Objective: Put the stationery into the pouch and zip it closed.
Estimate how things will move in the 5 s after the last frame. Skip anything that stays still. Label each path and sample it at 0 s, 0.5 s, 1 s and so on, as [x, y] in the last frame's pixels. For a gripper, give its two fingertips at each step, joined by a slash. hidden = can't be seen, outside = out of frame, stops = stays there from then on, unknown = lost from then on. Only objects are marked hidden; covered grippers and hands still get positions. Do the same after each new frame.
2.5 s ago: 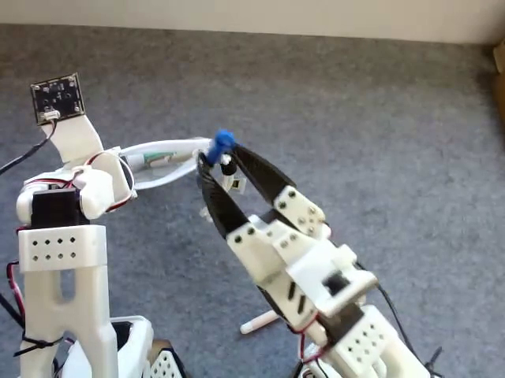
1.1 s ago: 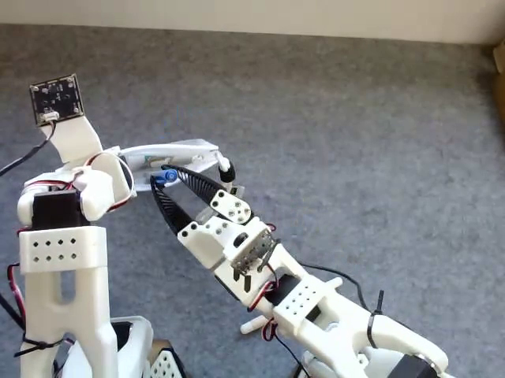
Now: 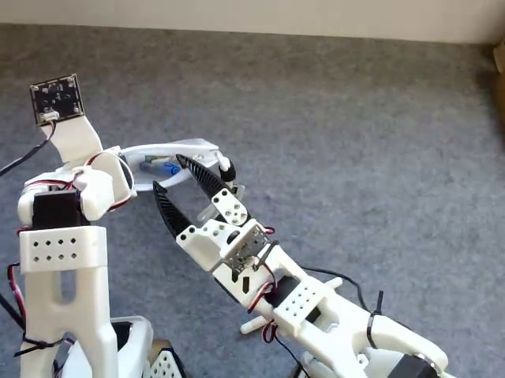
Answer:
right gripper: [154, 181]/[177, 154] [174, 188]/[198, 163] [208, 190]/[232, 170] [246, 219]/[272, 204] [289, 265]/[317, 255] [301, 283]/[331, 276] [301, 288]/[329, 284] [297, 292]/[324, 295] [296, 292]/[318, 295] [296, 290]/[309, 289] [294, 278]/[307, 277]

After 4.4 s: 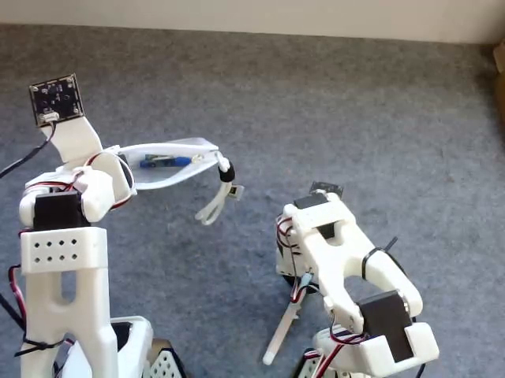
translucent white zipper pouch: [164, 165] [164, 165] [165, 165] [208, 175] [247, 202] [249, 185] [245, 181] stops
blue pen: [166, 162] [166, 162] [166, 162] [209, 175] [246, 217] hidden hidden hidden hidden hidden hidden
white pastel highlighter pen: [291, 313] [292, 310] [283, 271] [327, 249] [372, 239] [388, 211] [399, 166] [381, 147] [356, 135] [312, 148] [287, 154]
green and white glue stick: [151, 159] [151, 159] [151, 159] [201, 181] [240, 204] [252, 191] hidden hidden hidden hidden hidden
left gripper: [117, 180]/[122, 182] [117, 180]/[122, 182] [118, 180]/[122, 181] [155, 177]/[160, 180] [200, 183]/[205, 186] [207, 158]/[211, 161] [203, 152]/[208, 155] stops
right gripper: [296, 291]/[309, 290] [295, 287]/[309, 286] [290, 242]/[301, 242] [335, 223]/[346, 225] [380, 216]/[391, 224] [399, 191]/[410, 202] [409, 153]/[420, 167] [391, 137]/[403, 152] [365, 127]/[381, 139] [318, 142]/[338, 139] [285, 148]/[306, 151]

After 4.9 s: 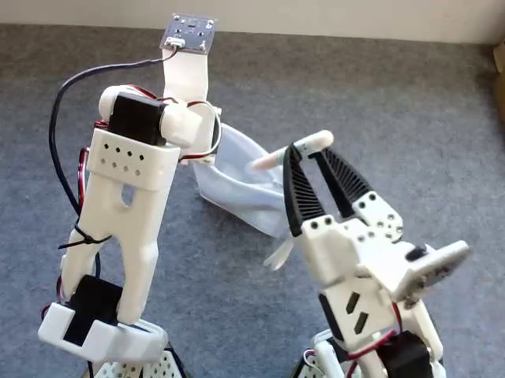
white pastel highlighter pen: [291, 152] [271, 163] [262, 170] [249, 168] hidden hidden hidden hidden hidden hidden hidden
right gripper: [290, 145]/[312, 150] [264, 160]/[285, 159] [251, 168]/[272, 165] [258, 169]/[287, 154] [277, 195]/[311, 174] [280, 214]/[314, 194] [281, 214]/[306, 201] [281, 211]/[298, 207] [283, 213]/[295, 209] [283, 214]/[296, 206] [279, 210]/[299, 197]

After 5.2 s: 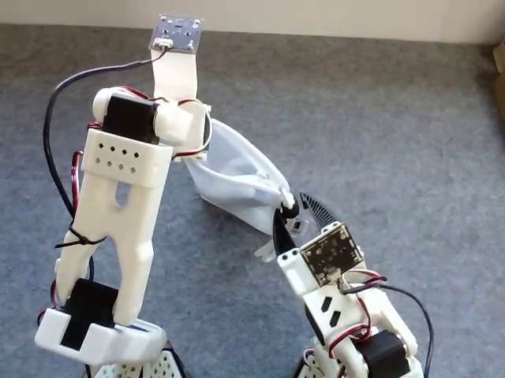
translucent white zipper pouch: [237, 178] [236, 179] [259, 188] [298, 204] [337, 220] [337, 226] [338, 232] [338, 235] [338, 235] [339, 233] [339, 228]
left gripper: [194, 149]/[199, 152] [195, 149]/[199, 152] [216, 163]/[224, 169] [251, 186]/[265, 196] [286, 209]/[306, 224] [271, 212]/[288, 237] [257, 215]/[269, 251] [272, 229]/[277, 283] [300, 235]/[299, 283] [309, 233]/[308, 259] [304, 234]/[305, 241]
right gripper: [277, 209]/[301, 193] [281, 216]/[300, 204] [285, 232]/[301, 221] [289, 254]/[305, 242] [294, 276]/[309, 264] [301, 274]/[317, 262] [309, 273]/[326, 261] [312, 272]/[329, 260] [312, 272]/[329, 260] [316, 268]/[334, 258] [324, 261]/[342, 253]

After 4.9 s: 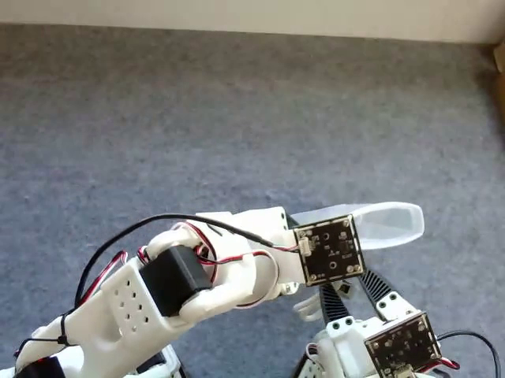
translucent white zipper pouch: [341, 230] [333, 218] [317, 206] [311, 209] [305, 213] [299, 215] [328, 220] [354, 223] [342, 216] [306, 214] [289, 234]
left gripper: [308, 235]/[309, 243] [290, 229]/[291, 235] [272, 220]/[275, 225] [263, 224]/[266, 230] [254, 229]/[257, 235] [244, 229]/[247, 234] [213, 225]/[217, 229] [187, 221]/[190, 224] [187, 219]/[191, 222] [176, 202]/[180, 205] [168, 198]/[177, 199]
right gripper: [323, 263]/[341, 254] [327, 253]/[344, 247] [337, 220]/[354, 213] [357, 210]/[376, 204] [377, 201]/[397, 195] [397, 197]/[416, 191] [428, 201]/[444, 199] [451, 203]/[465, 205] [421, 195]/[435, 197] [342, 179]/[356, 181] [317, 187]/[331, 183]

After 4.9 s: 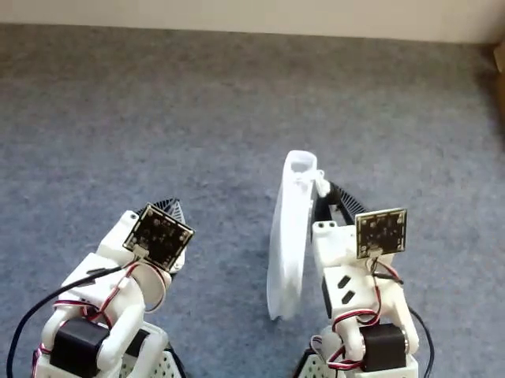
translucent white zipper pouch: [290, 235] [282, 234] [260, 235] [237, 241] [193, 258] stops
left gripper: [174, 198]/[179, 200] [139, 194]/[163, 194] [96, 186]/[139, 179] [95, 185]/[137, 179] [93, 186]/[130, 180] [93, 189]/[109, 187] [99, 199]/[103, 199] [114, 219]/[119, 219] [129, 239]/[134, 239] [136, 247]/[140, 248] [136, 247]/[140, 248]
right gripper: [320, 184]/[331, 182] [304, 197]/[328, 187] [289, 207]/[312, 197] [285, 219]/[309, 209] [287, 224]/[310, 217] [286, 224]/[299, 220] [289, 230]/[295, 229] [298, 244]/[304, 243] [307, 258]/[313, 257] [310, 264]/[316, 263] [310, 264]/[316, 263]

